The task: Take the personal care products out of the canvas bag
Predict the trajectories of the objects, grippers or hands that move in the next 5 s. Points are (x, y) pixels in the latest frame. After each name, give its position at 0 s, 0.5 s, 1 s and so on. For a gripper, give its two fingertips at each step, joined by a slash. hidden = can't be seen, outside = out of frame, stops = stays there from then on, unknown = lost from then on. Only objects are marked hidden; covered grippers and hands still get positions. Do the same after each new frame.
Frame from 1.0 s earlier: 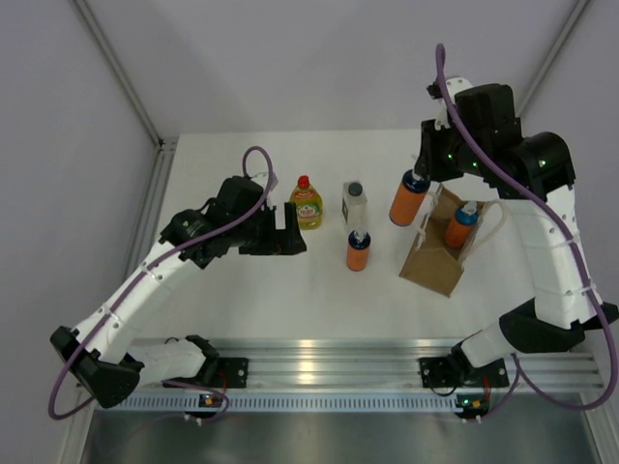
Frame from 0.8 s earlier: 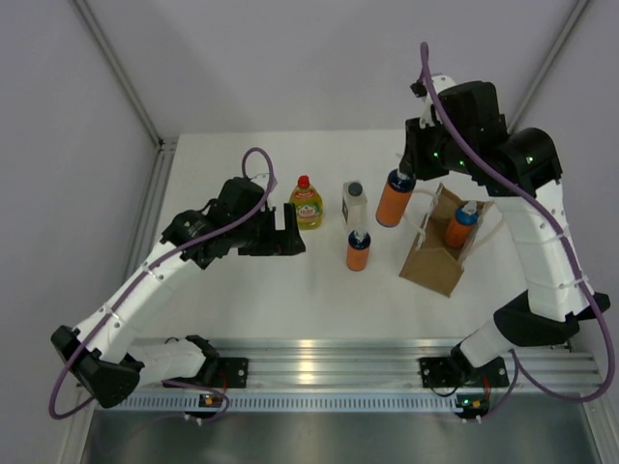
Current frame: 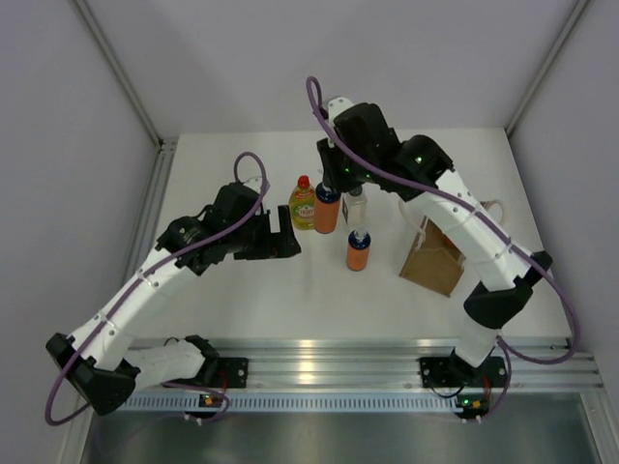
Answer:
orange pump bottle with navy top: (327, 206) (310, 217) (312, 236) stops
orange pump bottle with bright blue top: hidden (461, 225) (461, 225) (461, 225) (461, 225) (461, 225) (461, 225) (461, 225) (461, 225) (462, 221) (466, 204)
robot's right gripper: (326, 180)/(331, 177) (306, 199)/(310, 197) (304, 218)/(311, 213) (331, 197)/(350, 190) (463, 190)/(481, 196) (471, 202)/(486, 209) (468, 206)/(478, 211) (470, 207)/(476, 210) (471, 205)/(476, 208) (472, 202)/(477, 205) (480, 183)/(486, 185)

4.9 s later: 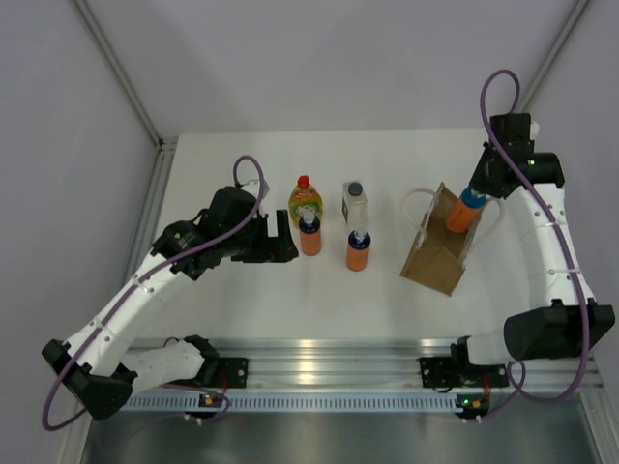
orange pump bottle with bright blue top: (466, 209) (464, 186) (411, 219) (352, 246) (319, 260) (320, 273) stops
robot's left gripper: (262, 253)/(297, 253) (261, 252)/(295, 251) (261, 251)/(295, 250) (257, 249)/(292, 245) (235, 242)/(272, 234) (229, 242)/(266, 234) (229, 242)/(266, 234) (205, 223)/(245, 216) (161, 238)/(201, 221) (157, 246)/(197, 229) (160, 247)/(199, 229)
robot's right gripper: (479, 186)/(485, 188) (480, 158)/(487, 159) (416, 183)/(422, 182) (349, 225)/(355, 222) (314, 239)/(319, 237) (315, 255)/(320, 252) (303, 260)/(327, 247) (344, 219)/(382, 211) (415, 219)/(459, 218) (448, 239)/(493, 240) (452, 239)/(499, 241)

